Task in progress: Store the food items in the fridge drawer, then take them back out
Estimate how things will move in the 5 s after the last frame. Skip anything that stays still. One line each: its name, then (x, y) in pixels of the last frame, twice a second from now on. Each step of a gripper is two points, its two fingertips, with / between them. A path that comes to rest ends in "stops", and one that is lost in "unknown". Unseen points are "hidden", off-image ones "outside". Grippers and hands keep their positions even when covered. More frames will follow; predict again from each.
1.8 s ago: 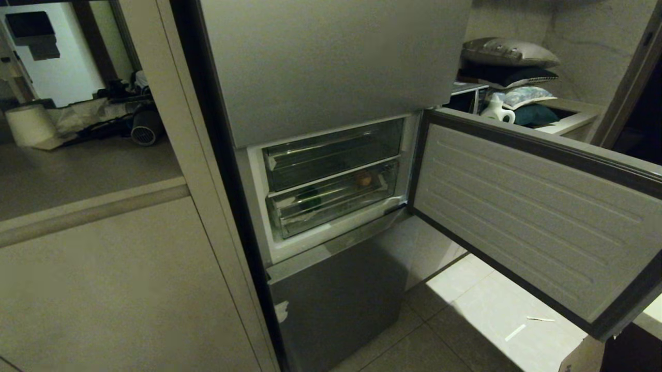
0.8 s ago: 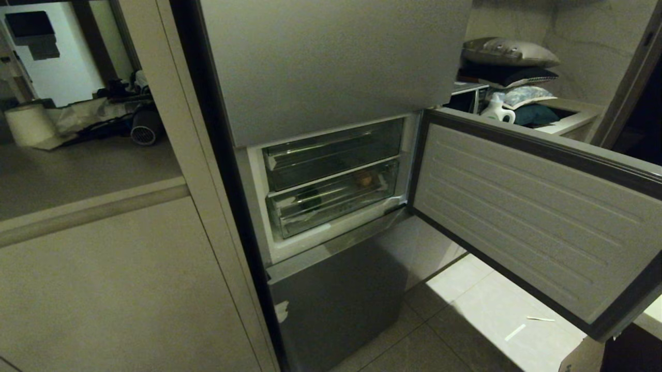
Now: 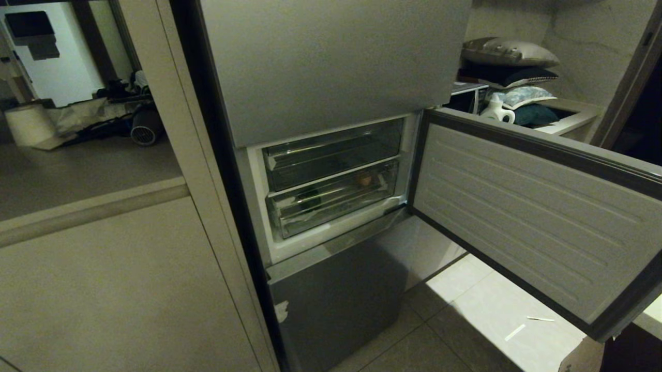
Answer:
silver fridge door: (532, 204) (532, 204) (532, 204) (531, 206) (529, 212) (522, 222) (504, 232) (470, 236) (425, 230) (382, 218) (357, 207)
robot's right gripper: outside outside outside outside outside (649, 254)/(650, 255) (593, 262)/(593, 262) (527, 255)/(528, 256) (463, 212)/(463, 213) (398, 194)/(399, 195) (374, 180)/(374, 180)

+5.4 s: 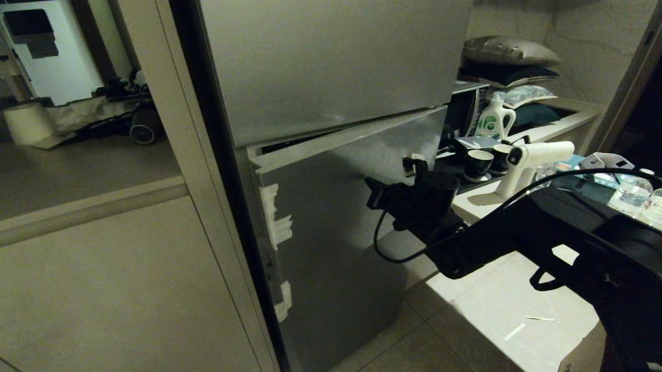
robot's left gripper: outside outside outside outside outside outside outside outside outside (33, 342)/(36, 342) (159, 208)/(160, 208)
robot's right gripper: (366, 176)/(367, 176) (374, 173)/(375, 173) (398, 185)/(399, 185) (529, 223)/(530, 223) (647, 333)/(648, 333) outside outside stops

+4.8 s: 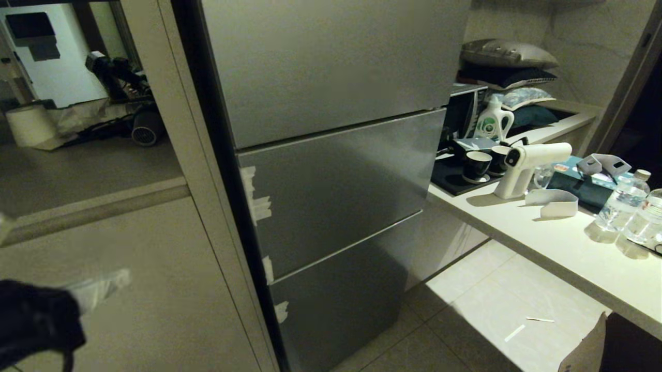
robot's left gripper: (125, 255)/(127, 255) (179, 185)/(180, 184) (208, 178)/(209, 177) (221, 172)/(222, 171) (223, 160)/(224, 159) (226, 163)/(228, 162) (233, 165)/(234, 165) (238, 168)/(239, 167) (238, 170)/(239, 169) (222, 166)/(223, 166) (233, 163)/(234, 162)

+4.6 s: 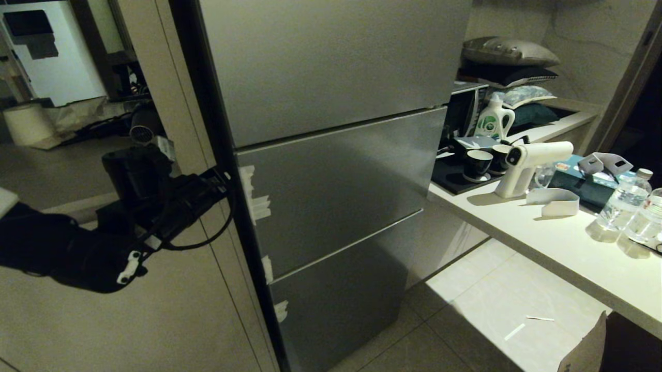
robot's left gripper: (222, 166)/(224, 165) (235, 163)/(236, 162) (243, 169)/(244, 168) (247, 174)/(248, 173) (249, 180)/(250, 180) (233, 185)/(234, 184) (209, 171)/(210, 171) (225, 170)/(226, 170) (234, 170)/(235, 170) (244, 172)/(245, 171) (257, 174)/(258, 173)

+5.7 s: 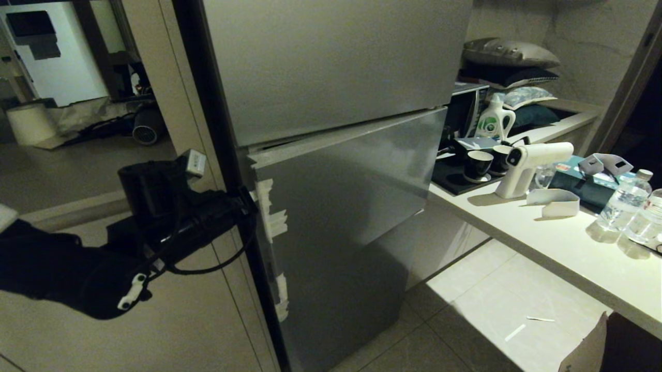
silver fridge door: (346, 196) (402, 210) (457, 223) (504, 231) (518, 216) (532, 203) (531, 207) (573, 218) (633, 241) (656, 265) (658, 271)
robot's left gripper: (258, 182)/(260, 181) (276, 192)/(278, 192) (293, 221)/(294, 221) (194, 203)/(196, 203) (25, 256)/(28, 256) outside outside stops

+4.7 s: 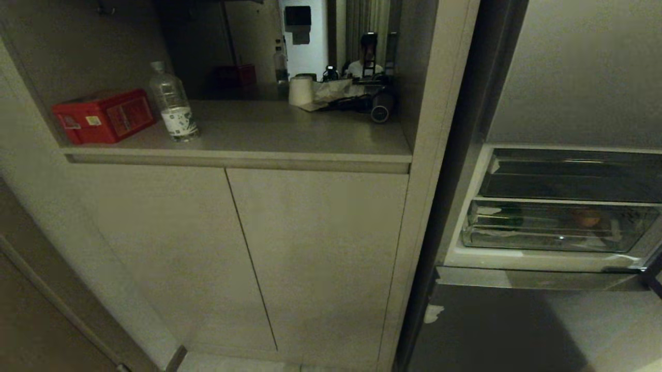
robot's right gripper: outside outside outside outside outside (539, 242)/(575, 240) (504, 192)/(546, 194) (489, 186)/(532, 187) (484, 184)/(526, 184) (489, 178)/(532, 178) (488, 174)/(532, 175)

